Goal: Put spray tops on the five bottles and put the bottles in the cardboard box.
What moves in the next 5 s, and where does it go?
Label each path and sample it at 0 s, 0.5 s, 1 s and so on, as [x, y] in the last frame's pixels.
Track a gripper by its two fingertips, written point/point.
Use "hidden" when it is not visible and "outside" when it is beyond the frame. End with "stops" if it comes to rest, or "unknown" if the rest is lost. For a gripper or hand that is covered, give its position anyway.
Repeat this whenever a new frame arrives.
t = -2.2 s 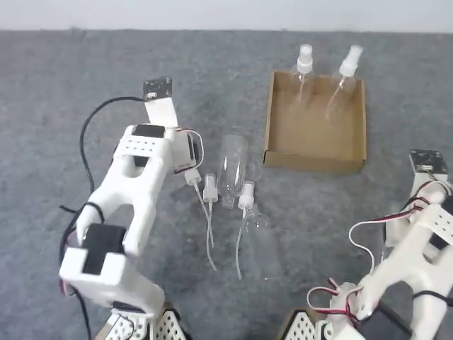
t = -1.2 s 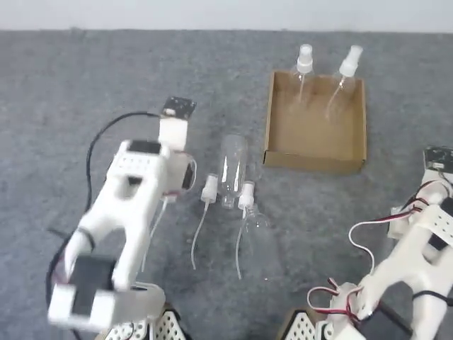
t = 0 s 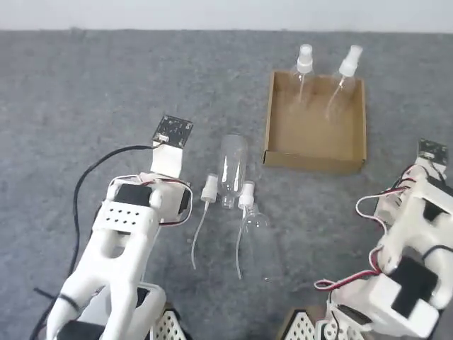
white spray top with tube: [149, 235] [149, 235] [154, 234] [159, 233] [163, 232] [163, 232] [161, 230] [156, 230] [151, 228] [142, 209] [133, 176]
left gripper: [154, 198]/[168, 202] [154, 198]/[168, 202] [157, 200]/[176, 206] [160, 202]/[183, 210] [165, 204]/[187, 212] [169, 204]/[184, 210] [165, 199]/[180, 205] [159, 193]/[174, 198] [151, 186]/[166, 190] [136, 164]/[153, 166] [114, 132]/[134, 129]
right gripper: [382, 216]/[413, 222] [371, 228]/[398, 211] [371, 228]/[398, 211] [370, 229]/[397, 212] [371, 229]/[397, 212] [372, 229]/[397, 212] [372, 229]/[397, 212] [371, 227]/[397, 210] [372, 218]/[399, 203] [360, 193]/[391, 181] [285, 201]/[314, 183]

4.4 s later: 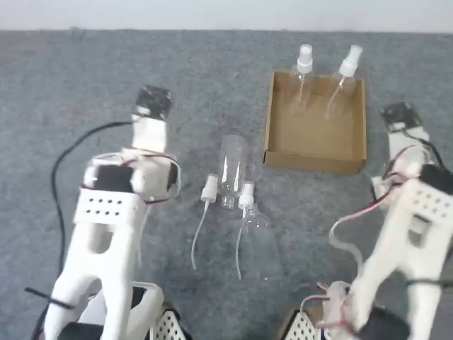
white spray top with tube: [144, 216] [135, 182] [125, 148] [128, 134] [150, 150] [177, 165] [199, 175] [202, 179] [204, 180] [235, 147] [212, 108]
clear plastic bottle: hidden hidden hidden [206, 211] [208, 214] [213, 209] [217, 200] [215, 199] [215, 199] [244, 169] [223, 130]
left gripper: [140, 170]/[156, 173] [118, 138]/[138, 136] [96, 106]/[119, 100] [94, 93]/[119, 85] [123, 109]/[146, 103] [155, 125]/[178, 122] [172, 131]/[195, 132] [157, 124]/[182, 126] [157, 134]/[181, 138] [162, 143]/[186, 147] [179, 164]/[214, 174]
right gripper: [375, 191]/[406, 181] [300, 200]/[330, 182] [225, 208]/[253, 184] [181, 214]/[208, 185] [183, 216]/[211, 187] [187, 210]/[213, 180] [190, 197]/[214, 167] [189, 192]/[215, 166] [189, 191]/[217, 166] [218, 157]/[251, 137] [197, 118]/[231, 103]

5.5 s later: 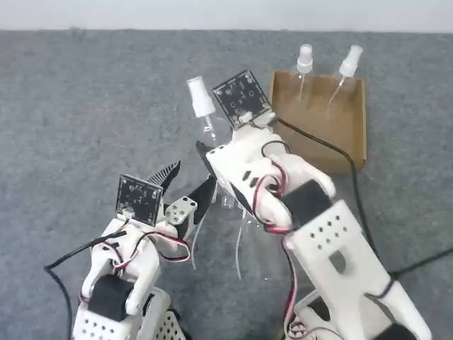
white spray top with tube: [209, 127] [206, 123] [195, 118] [190, 124] [207, 130] [238, 120] [264, 111] [291, 102] [295, 99] stops
clear plastic bottle: [222, 147] [220, 145] [210, 139] [205, 145] [220, 152] [246, 142] [269, 131] [291, 120] [295, 117] stops
left gripper: [180, 161]/[216, 174] [177, 161]/[215, 177] [175, 163]/[215, 182] [169, 159]/[214, 182] [168, 155]/[216, 175] [167, 155]/[213, 168] [169, 156]/[195, 163] [170, 156]/[178, 158] stops
right gripper: [197, 141]/[229, 120] [193, 141]/[227, 118] [184, 134]/[218, 112] [178, 139]/[212, 118] [193, 144]/[228, 123] [222, 129]/[258, 113] [249, 116]/[282, 106] [276, 103]/[307, 99] [280, 99]/[310, 97] stops

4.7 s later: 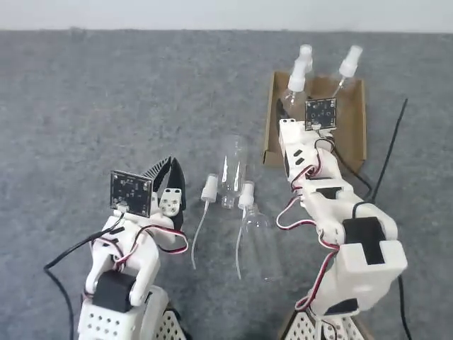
white spray top with tube: [294, 98] [297, 98] [299, 98] [300, 101] stops
left gripper: [170, 157]/[175, 157] [170, 157]/[175, 157] [170, 157]/[175, 157] [170, 157]/[175, 157] [170, 157]/[175, 157] [170, 157]/[175, 157] [170, 157]/[175, 157] [170, 157]/[175, 157] [171, 157]/[175, 157] [172, 154]/[176, 156] [183, 167]/[200, 172]
right gripper: [279, 98]/[309, 96] [283, 98]/[312, 97] [285, 98]/[314, 98] [285, 98]/[315, 98] [285, 96]/[317, 96] [289, 91]/[322, 88] [244, 198]/[274, 181] [245, 243]/[275, 230] [261, 238]/[290, 226] [316, 226]/[345, 214] [373, 226]/[401, 211]

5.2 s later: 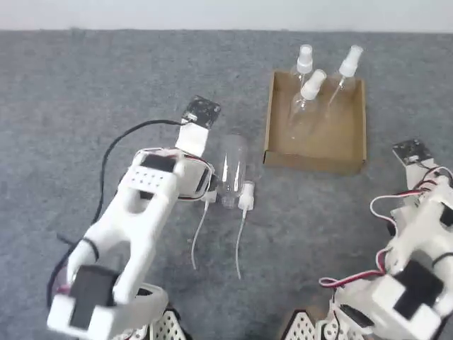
white spray top with tube: [202, 217] [195, 216] [190, 215] hidden hidden [154, 227] [154, 227] [154, 227] [154, 227] [151, 210] [148, 181]
left gripper: [190, 177]/[216, 183] [190, 179]/[208, 184] [183, 182]/[197, 186] [165, 186]/[180, 190] [152, 190]/[167, 194] [153, 194]/[168, 198] [153, 194]/[168, 198] [153, 194]/[168, 198] [153, 194]/[168, 198] [147, 174]/[164, 177] [136, 141]/[156, 142]
right gripper: [389, 229]/[418, 215] [389, 230]/[418, 215] [391, 227]/[419, 212] [395, 218]/[423, 205] [401, 208]/[430, 196] [409, 203]/[437, 191] [407, 214]/[435, 201] [406, 217]/[433, 202] [407, 220]/[431, 200] [373, 205]/[398, 184] [315, 179]/[344, 159]

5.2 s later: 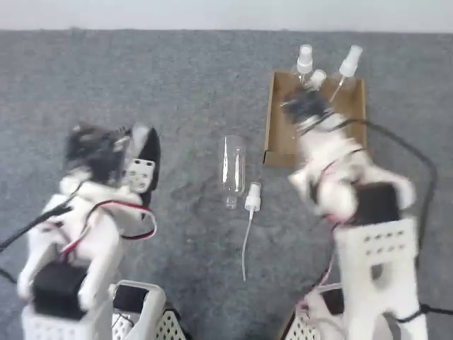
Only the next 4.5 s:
white spray top with tube: [147, 170] [149, 157] [152, 144] [155, 133] [157, 136] [163, 140] [167, 143] [177, 156] [201, 173] [208, 181]
clear plastic bottle: hidden hidden hidden [201, 210] [202, 210] [202, 211] [203, 212] [212, 201] [219, 197] [218, 199]
left gripper: [132, 128]/[154, 127] [128, 111]/[150, 110] [125, 94]/[147, 93] [123, 81]/[145, 79] [126, 84]/[147, 82] [134, 89]/[155, 87] [142, 90]/[162, 89] [153, 105]/[173, 106] [184, 125]/[203, 128] [172, 110]/[199, 115]
right gripper: [292, 169]/[323, 149] [250, 182]/[279, 160] [208, 196]/[235, 171] [175, 208]/[199, 180] [175, 208]/[196, 181] [175, 208]/[196, 181] [177, 209]/[197, 183] [184, 194]/[205, 169] [192, 195]/[212, 163] [192, 190]/[214, 165]

